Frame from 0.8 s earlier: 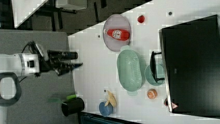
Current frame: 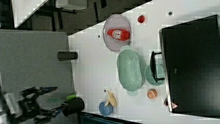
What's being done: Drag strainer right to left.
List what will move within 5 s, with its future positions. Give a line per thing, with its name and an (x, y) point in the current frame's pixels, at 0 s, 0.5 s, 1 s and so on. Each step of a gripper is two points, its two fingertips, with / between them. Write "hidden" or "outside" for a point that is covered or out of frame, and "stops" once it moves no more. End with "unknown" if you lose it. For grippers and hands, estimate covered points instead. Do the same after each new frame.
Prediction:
green oval strainer: (130, 71) (130, 71) (130, 71) (130, 71) (127, 71) (124, 72) (120, 72) (111, 73) (105, 73) (100, 73) (95, 73)
black robot gripper: (58, 88)/(66, 106) (82, 81)/(88, 98) (106, 74)/(111, 89) (130, 66)/(133, 80) (127, 67)/(129, 81) (123, 68)/(124, 82) (119, 70)/(119, 83) (112, 71)/(113, 83) (106, 71)/(107, 82) (100, 70)/(101, 82) (95, 70)/(95, 82)

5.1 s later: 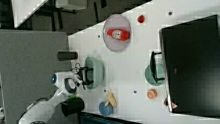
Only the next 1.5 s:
black robot gripper: (93, 70)/(93, 82) (93, 71)/(94, 82) (86, 69)/(88, 80) (76, 66)/(80, 77)

